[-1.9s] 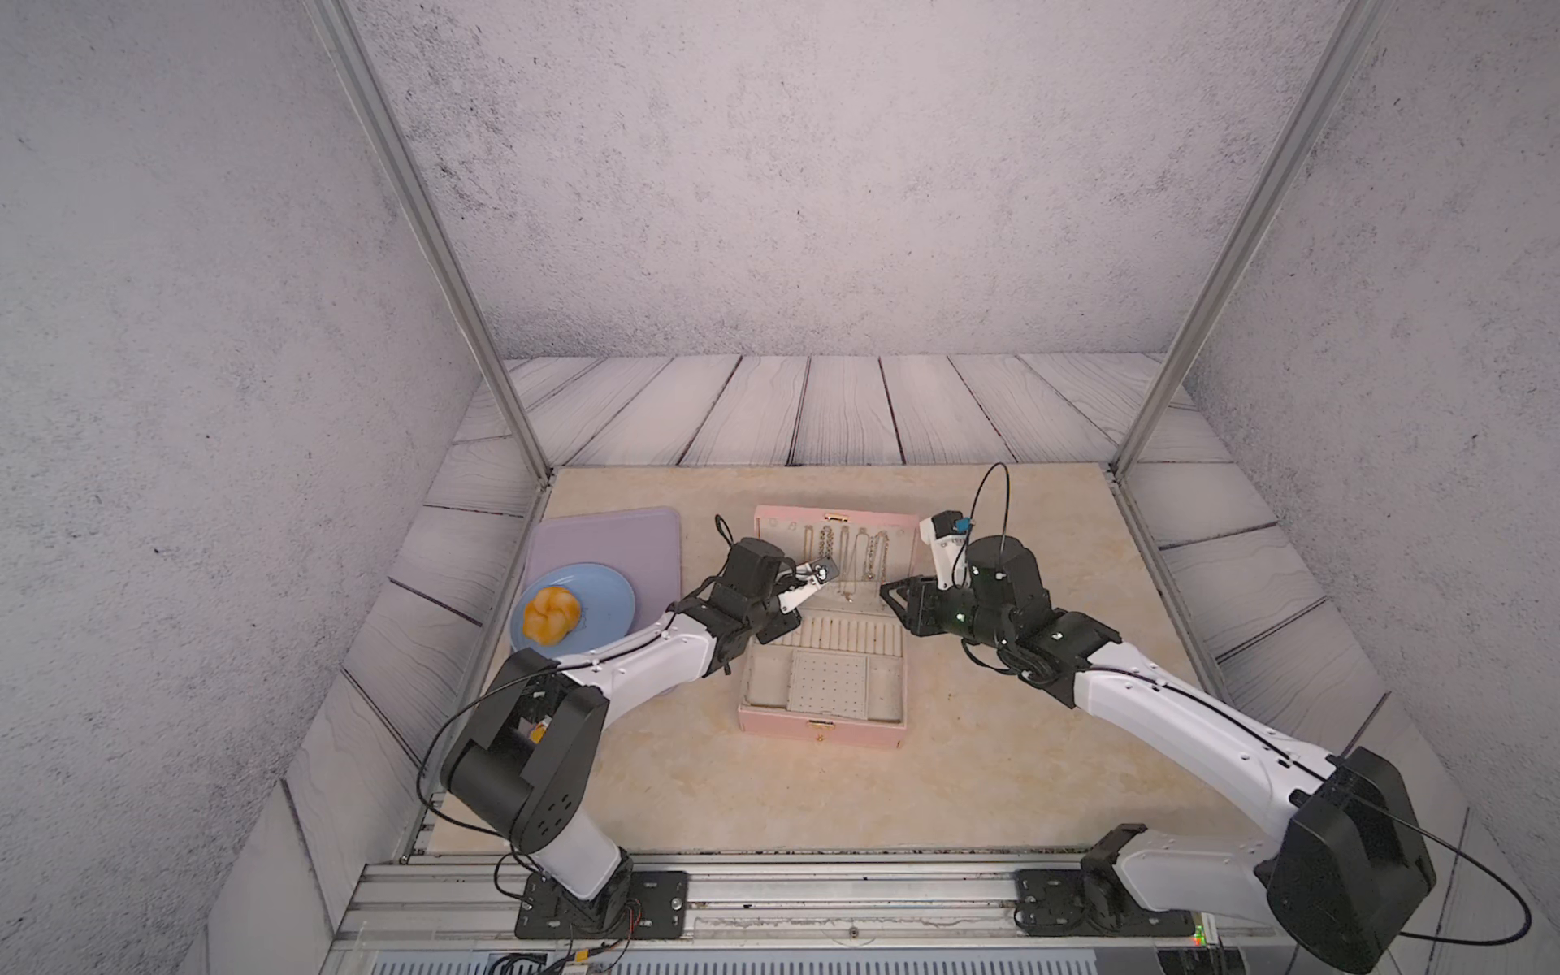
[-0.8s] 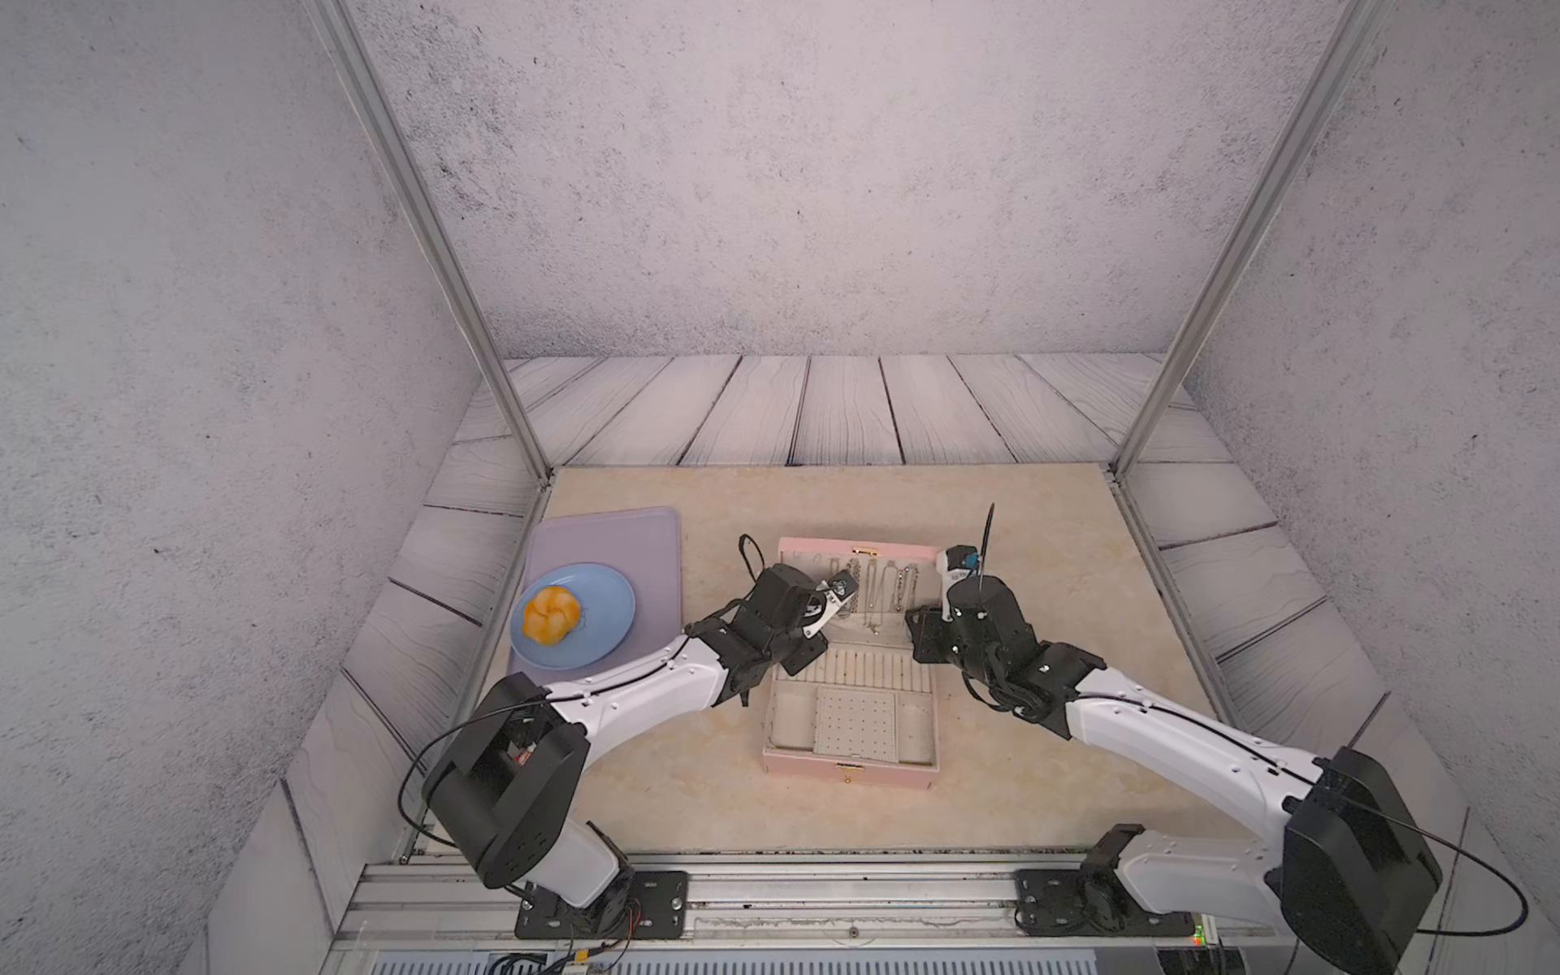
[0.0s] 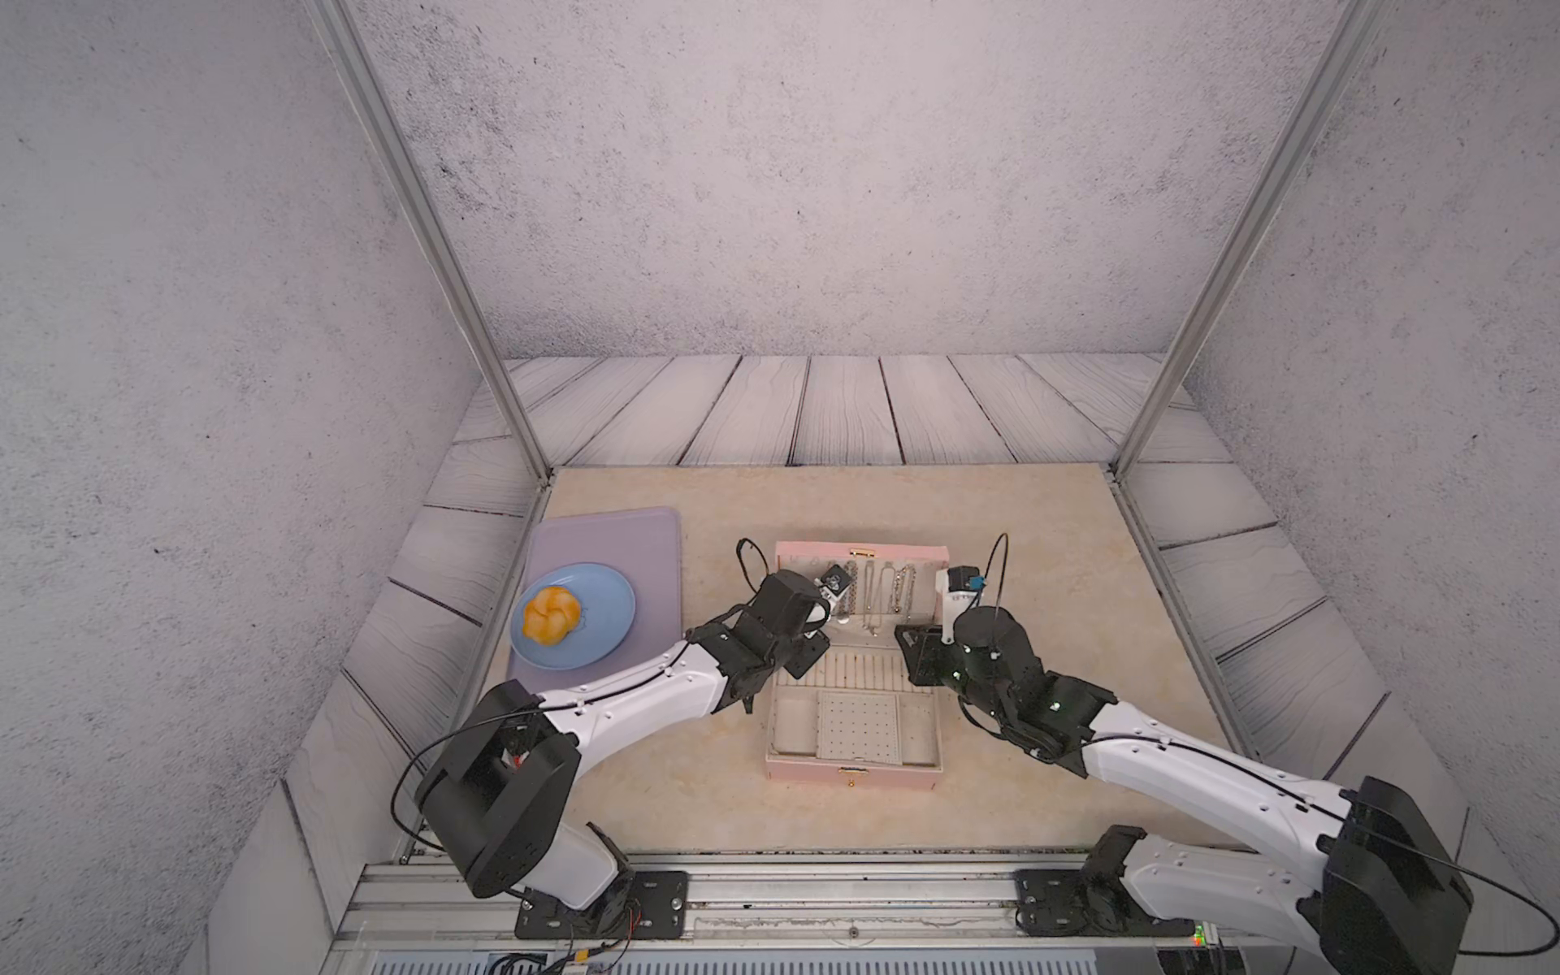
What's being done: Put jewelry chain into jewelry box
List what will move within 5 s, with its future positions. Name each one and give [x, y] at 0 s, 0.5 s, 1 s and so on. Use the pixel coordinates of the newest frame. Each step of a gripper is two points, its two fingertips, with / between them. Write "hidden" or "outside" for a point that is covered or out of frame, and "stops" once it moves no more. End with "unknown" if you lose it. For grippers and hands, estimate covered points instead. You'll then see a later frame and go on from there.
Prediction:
robot's left gripper: [808, 619]/[809, 620] [805, 607]/[807, 609] [798, 600]/[811, 614] [800, 601]/[816, 622] [789, 591]/[813, 631] [795, 586]/[809, 629] [800, 583]/[815, 624] [806, 593]/[813, 632] [810, 587]/[815, 625] stops

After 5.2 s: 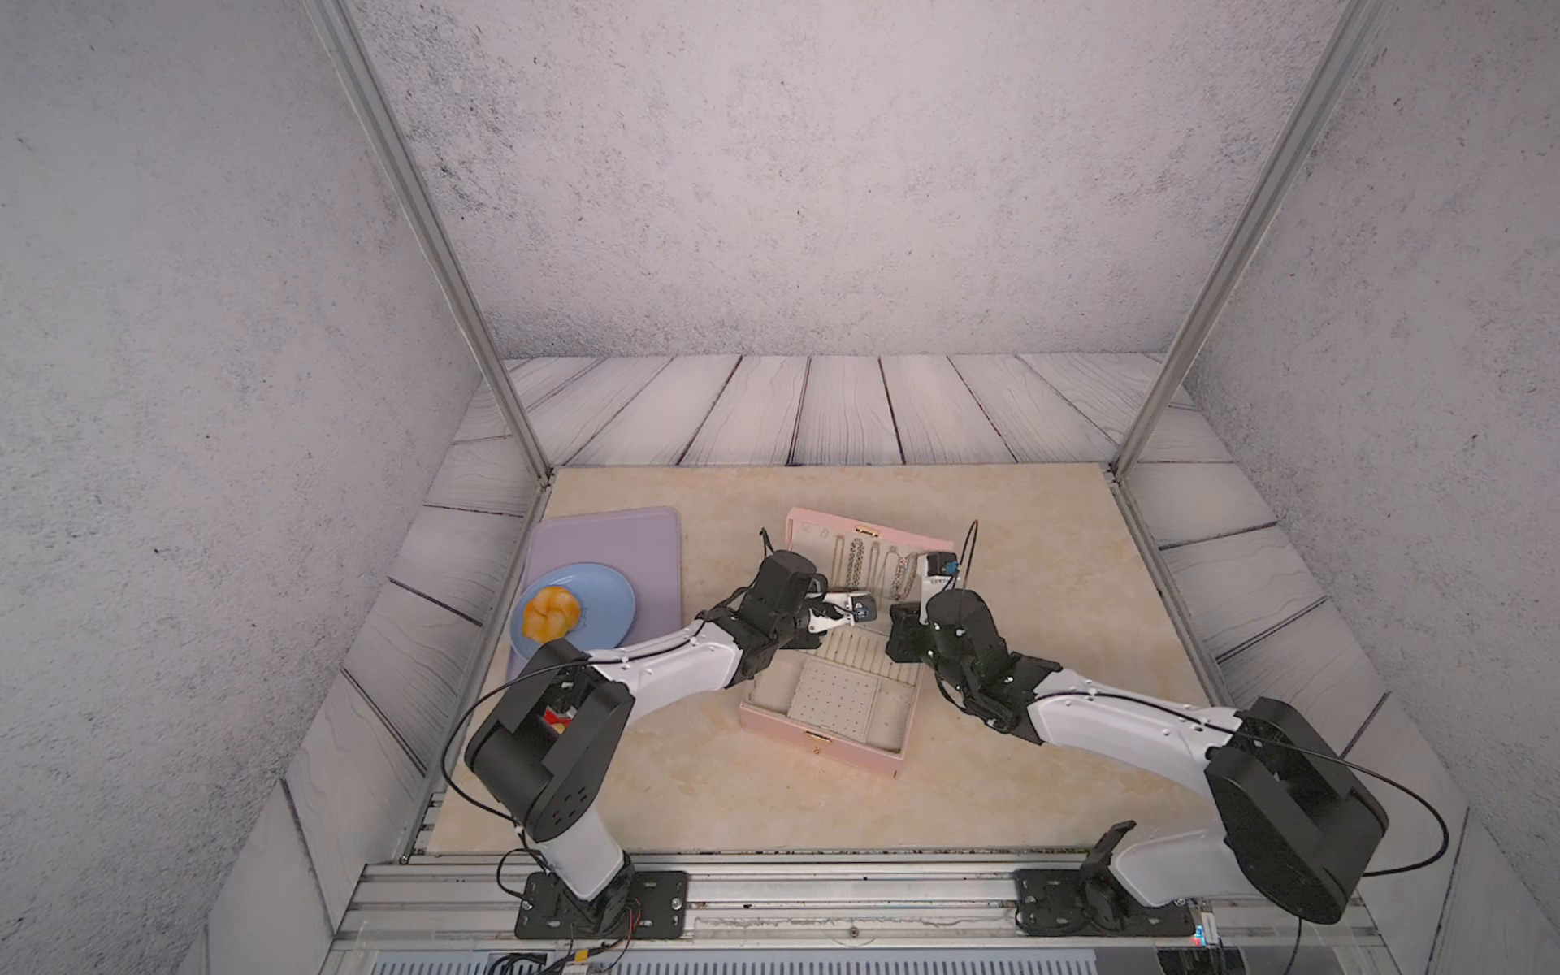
robot's left gripper: [817, 585]/[820, 608] [815, 599]/[816, 601] [814, 612]/[815, 613] [818, 623]/[819, 625] stops
robot's right gripper: [893, 609]/[893, 609] [897, 610]/[897, 610] [907, 601]/[907, 601] [911, 593]/[911, 593] [917, 586]/[917, 586] [915, 601]/[915, 601] [914, 605]/[915, 605] [911, 610]/[928, 609] [911, 601]/[921, 601] [907, 604]/[916, 604] [889, 605]/[896, 605]

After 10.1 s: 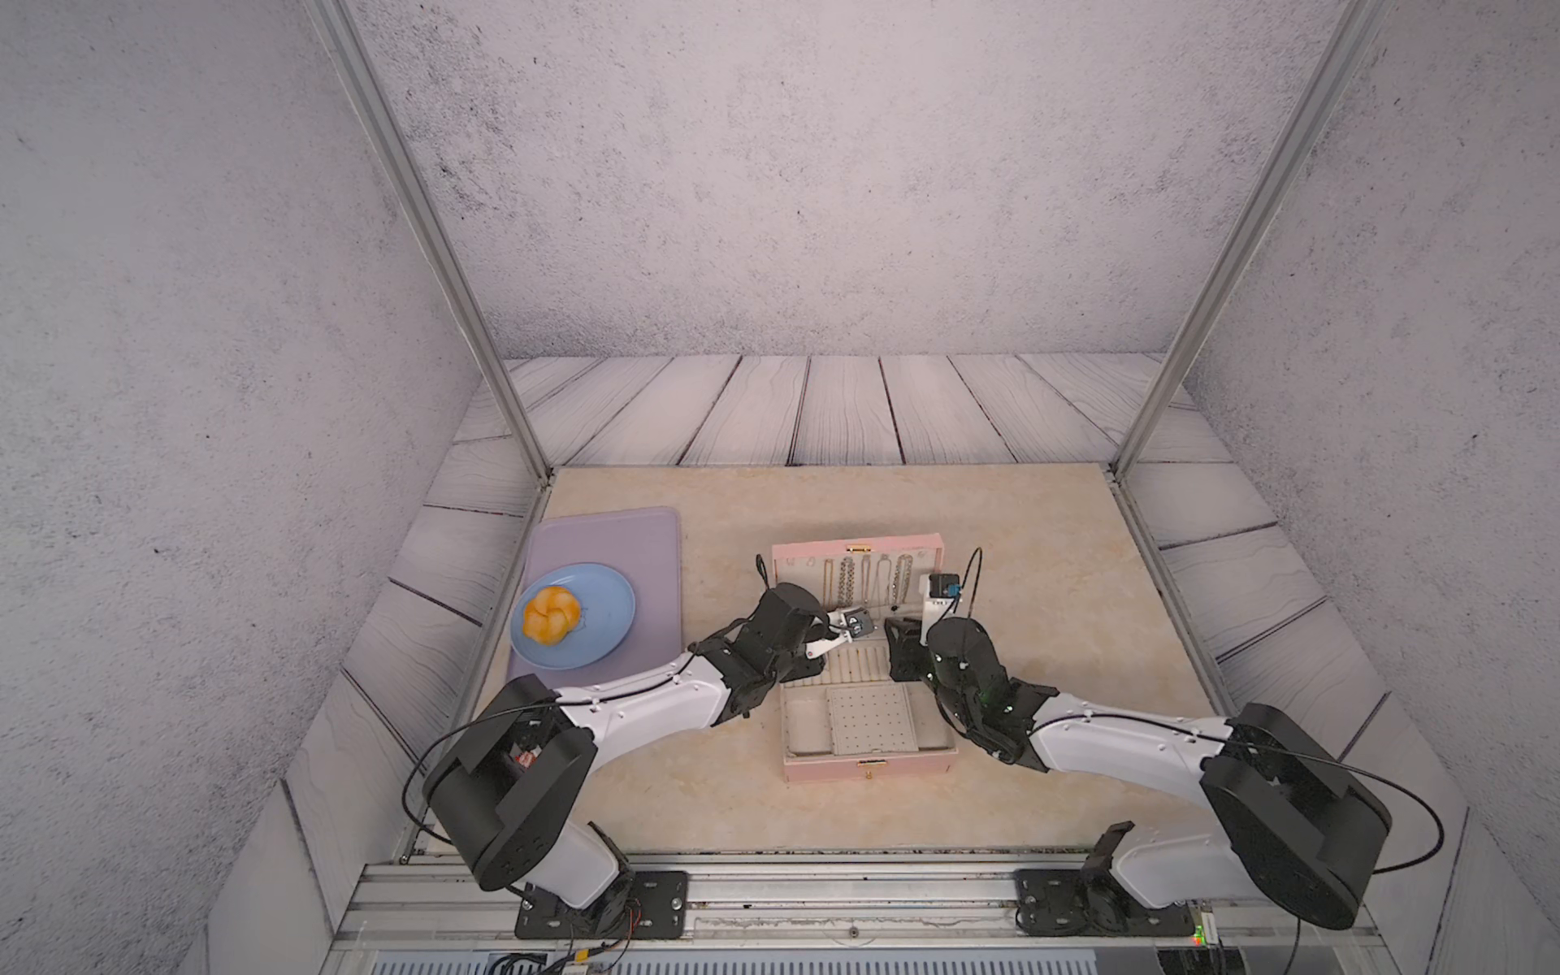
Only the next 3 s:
robot's left gripper: [811, 620]/[811, 622] [811, 607]/[817, 621] [813, 590]/[826, 615] [772, 567]/[814, 613] [614, 578]/[680, 585] [591, 589]/[653, 586] [599, 591]/[658, 589]
robot's right gripper: [887, 622]/[904, 621] [917, 610]/[946, 609] [932, 612]/[968, 610] [979, 588]/[1048, 584] [1089, 583]/[1153, 612] [1039, 608]/[1099, 621] [1016, 593]/[1074, 596]

